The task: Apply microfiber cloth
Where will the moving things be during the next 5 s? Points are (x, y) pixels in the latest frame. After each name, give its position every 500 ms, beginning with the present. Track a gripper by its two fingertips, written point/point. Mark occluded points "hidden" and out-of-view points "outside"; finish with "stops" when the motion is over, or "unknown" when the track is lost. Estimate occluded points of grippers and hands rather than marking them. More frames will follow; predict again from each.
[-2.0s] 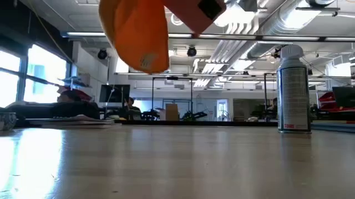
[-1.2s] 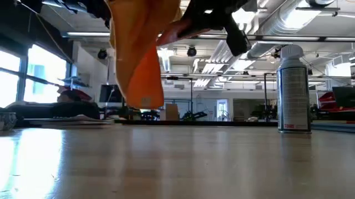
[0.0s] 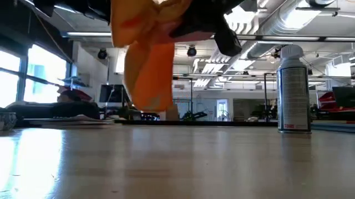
orange microfiber cloth: (148, 51) (143, 69) (123, 82) (139, 65) (145, 58) (146, 50) (144, 55) (140, 74) (136, 93) (139, 96) (146, 114)
smartphone in pink case: (180, 29) (185, 22) (182, 11) (185, 27) (185, 34) (183, 35) (183, 30) (184, 21) (185, 12) (185, 4) (175, 0)
left gripper: (141, 14)/(143, 10) (132, 38)/(134, 34) (127, 54)/(130, 51) (146, 31)/(149, 28) (157, 21)/(159, 18) (161, 12)/(163, 9) (157, 20)/(159, 17) (147, 43)/(149, 40) (136, 66)/(139, 63) (137, 67)/(140, 63) (139, 47)/(136, 31)
right gripper: (169, 36)/(170, 25) (171, 30)/(172, 18) (169, 19)/(171, 7) (171, 33)/(172, 22) (170, 40)/(171, 29) (167, 42)/(169, 31) (167, 35)/(169, 25) (169, 23)/(171, 14) (171, 12)/(172, 4) (172, 4)/(173, 0) outside

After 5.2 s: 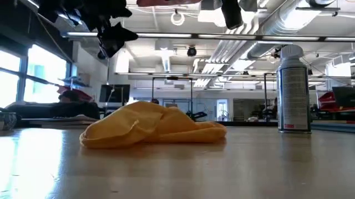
orange microfiber cloth: (149, 128) (149, 128) (149, 128) (149, 128) (149, 128) (149, 128) (149, 128) (150, 129) (157, 128) (177, 39) (163, 31)
smartphone in pink case: (169, 0) (153, 0) (147, 0) hidden hidden hidden (149, 34) (149, 66) (149, 70) (151, 57) (153, 36)
left gripper: (138, 37)/(132, 13) (140, 19)/(133, 0) (142, 21)/(141, 0) (142, 15)/(140, 0) (141, 8)/(139, 0) (144, 15)/(142, 8) (149, 42)/(149, 33) (143, 72)/(144, 64) (142, 77)/(143, 69) (148, 62)/(149, 55) (150, 43)/(150, 35)
right gripper: outside outside (164, 1)/(164, 0) outside outside outside (159, 46)/(145, 32) (144, 128)/(144, 119) (151, 121)/(152, 117) (178, 23)/(177, 20) (161, 23)/(159, 19)

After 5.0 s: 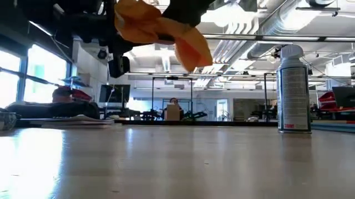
orange microfiber cloth: (163, 31) (175, 9) (180, 6) (186, 2) (205, 2) (199, 6) (175, 13) (179, 8) (179, 1) (174, 1) (165, 5)
smartphone in pink case: (153, 36) (155, 1) hidden hidden hidden (156, 10) (158, 16) (158, 14) (154, 6) (153, 3) hidden
left gripper: (150, 43)/(150, 35) (153, 9)/(152, 2) (153, 4)/(151, 1) (153, 0)/(150, 0) (154, 11)/(152, 5) (156, 20)/(154, 10) (157, 23)/(156, 14) (154, 21)/(153, 12) (151, 14)/(149, 5) (151, 8)/(149, 1) (151, 2)/(148, 0)
right gripper: (161, 23)/(159, 19) outside outside outside outside outside (150, 8)/(149, 4) (144, 7)/(143, 4) (141, 2)/(140, 0) outside outside

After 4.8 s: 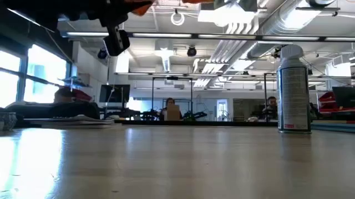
orange microfiber cloth: (164, 1) (167, 11) (170, 20) (173, 37) (179, 82) (185, 127) (185, 127) (184, 127) (185, 127) (185, 127) (184, 122)
smartphone in pink case: hidden hidden hidden hidden hidden (126, 41) (97, 77) (80, 106) (84, 105) (91, 104) (98, 99)
left gripper: (153, 2)/(150, 0) (148, 1)/(145, 0) (143, 1)/(140, 0) (137, 4)/(134, 4) (127, 27)/(127, 21) (118, 49)/(120, 39) (88, 83)/(92, 72) (68, 112)/(73, 102) (72, 111)/(78, 101) (80, 110)/(86, 100) (86, 105)/(92, 95)
right gripper: outside outside outside outside outside (192, 74)/(190, 71) (169, 111)/(167, 108) (163, 130)/(161, 128) (174, 105)/(172, 103) (183, 125)/(181, 123) (182, 118)/(180, 115)

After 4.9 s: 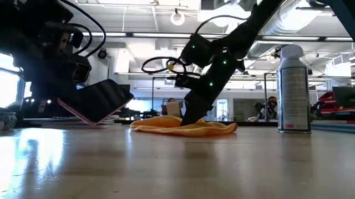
orange microfiber cloth: (184, 127) (187, 103) (155, 83) (158, 64) (164, 61) (173, 72) (181, 84) (172, 88) (172, 76) (154, 55) (160, 54)
smartphone in pink case: (96, 102) (104, 86) (110, 75) (115, 62) (115, 54) (113, 53) (113, 54) (110, 53) (109, 45) (112, 52) (113, 45)
left gripper: (85, 108)/(90, 98) (93, 93)/(97, 83) (102, 80)/(104, 70) (108, 67)/(109, 56) (105, 60)/(107, 49) (101, 59)/(102, 48) (98, 59)/(100, 49) (98, 59)/(100, 48) (100, 53)/(103, 43) (102, 60)/(104, 49) (101, 53)/(103, 41)
right gripper: (182, 127)/(180, 125) (182, 80)/(179, 77) (137, 45)/(135, 42) (144, 39)/(142, 35) (151, 39)/(150, 35) (154, 45)/(152, 42) (153, 53)/(151, 50) (152, 50)/(150, 48) (143, 33)/(141, 29) (118, 29)/(116, 25) (147, 28)/(145, 24)

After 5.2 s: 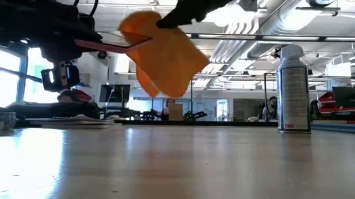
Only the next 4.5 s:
orange microfiber cloth: (163, 53) (153, 52) (144, 59) (145, 63) (155, 46) (156, 40) (160, 36) (162, 34) (158, 40) (149, 38)
smartphone in pink case: (114, 43) (114, 44) (113, 43) (113, 42) (119, 40) (127, 29) (133, 17) (137, 8) (139, 5) (137, 2)
left gripper: (100, 50)/(103, 38) (103, 51)/(105, 40) (103, 52)/(105, 41) (101, 50)/(104, 39) (111, 46)/(112, 35) (125, 37)/(124, 26) (128, 24)/(128, 14) (131, 15)/(132, 5) (131, 13)/(131, 3) (129, 11)/(130, 1)
right gripper: (159, 28)/(156, 24) (135, 26)/(133, 22) (128, 30)/(126, 26) (146, 30)/(144, 27) (143, 20)/(141, 16) (123, 18)/(121, 14) (127, 9)/(125, 6) (132, 4)/(131, 0) (134, 8)/(133, 4) (133, 6)/(132, 3)

